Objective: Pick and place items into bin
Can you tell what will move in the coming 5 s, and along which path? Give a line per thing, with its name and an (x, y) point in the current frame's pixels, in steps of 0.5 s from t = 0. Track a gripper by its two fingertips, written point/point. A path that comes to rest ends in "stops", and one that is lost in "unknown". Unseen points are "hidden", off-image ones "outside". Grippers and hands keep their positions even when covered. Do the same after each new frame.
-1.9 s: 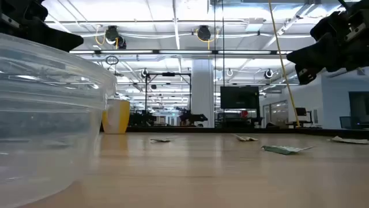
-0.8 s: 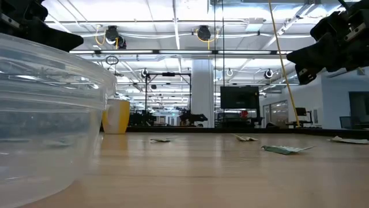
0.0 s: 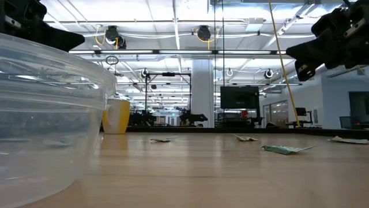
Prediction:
white paper packet: (350, 140) (350, 140) (350, 140) (350, 140) (350, 140) (350, 140) (350, 140) (350, 140) (351, 140) (347, 138) (341, 134)
robot's left gripper: (84, 38)/(82, 37) (84, 18)/(83, 16) (90, 31)/(90, 30) (91, 36)/(91, 35) (92, 42)/(92, 41) (92, 42)/(92, 41) (92, 42)/(92, 41) (92, 42)/(92, 41) (92, 42)/(92, 41) (92, 43)/(92, 42) (92, 51)/(92, 50)
robot's right gripper: (288, 64)/(288, 64) (284, 46)/(284, 46) (282, 47)/(282, 47) (277, 67)/(274, 70) (304, 102)/(305, 108) (325, 123)/(331, 128) (336, 139)/(341, 140) (336, 139)/(341, 141) (337, 145)/(340, 146) (339, 151)/(341, 151) (325, 145)/(325, 145)

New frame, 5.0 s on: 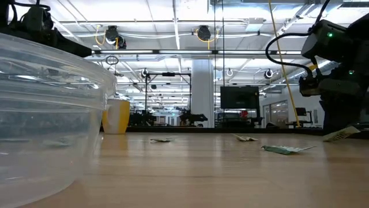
white paper packet: (341, 134) (294, 83) (260, 22) (194, 31) (138, 27) (89, 34) (66, 82) (43, 131) (24, 169) stops
robot's left gripper: (92, 51)/(92, 50) (92, 51)/(92, 50) (92, 50)/(92, 49) (92, 41)/(91, 39) (91, 38)/(91, 36) (91, 37)/(91, 36) (92, 39)/(91, 38) (92, 39)/(91, 38) (91, 35)/(90, 33) (102, 10)/(102, 8) (143, 24)/(144, 22)
robot's right gripper: (325, 145)/(325, 145) (271, 84)/(271, 84) (234, 19)/(234, 19) (160, 1)/(160, 1) outside outside outside (45, 22)/(49, 32) outside/(131, 3) outside/(240, 2) (260, 72)/(257, 75)

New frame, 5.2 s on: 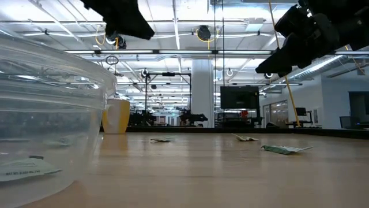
robot's left gripper: (151, 36)/(154, 33) (156, 61)/(161, 59) (92, 88)/(98, 89) (78, 123)/(87, 123) (68, 132)/(76, 133) (69, 131)/(76, 132) (70, 132)/(77, 133) (67, 137)/(75, 138) (71, 138)/(71, 138) (66, 101)/(66, 101) outside

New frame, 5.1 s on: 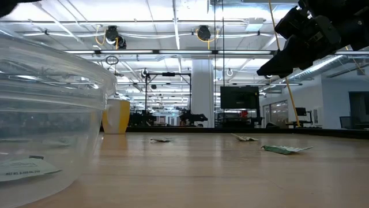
robot's left gripper: outside outside outside outside outside (9, 100)/(10, 99) outside outside outside outside outside
robot's right gripper: (259, 71)/(256, 74) (258, 70)/(256, 73) (258, 69)/(255, 72) (258, 69)/(255, 72) (255, 63)/(253, 66) stops

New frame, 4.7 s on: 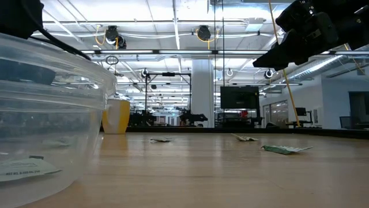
robot's left gripper: outside outside (10, 106)/(10, 106) outside outside outside outside outside (40, 46)/(42, 37) (79, 50)/(81, 45) (85, 52)/(87, 48)
robot's right gripper: (255, 63)/(252, 66) (255, 63)/(252, 66) (255, 63)/(252, 65) (256, 66)/(253, 68) (256, 66)/(254, 68) (256, 65)/(254, 68) (256, 64)/(253, 67) (255, 63)/(253, 66) (262, 64)/(257, 68) outside/(355, 44) outside

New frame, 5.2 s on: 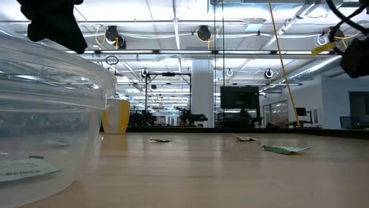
white paper packet: hidden hidden hidden hidden hidden (249, 49) (181, 32) (112, 16) (90, 14) (79, 14) (68, 14)
robot's left gripper: (85, 52)/(87, 48) (85, 52)/(87, 48) (86, 52)/(88, 48) (87, 51)/(89, 48) (88, 51)/(90, 47) (89, 51)/(91, 47) (95, 50)/(98, 47) stops
robot's right gripper: outside outside outside outside (329, 66)/(329, 66) (269, 5)/(269, 5) (211, 10)/(211, 10) outside (107, 12)/(107, 12) (109, 1)/(109, 1) (101, 15)/(101, 15)

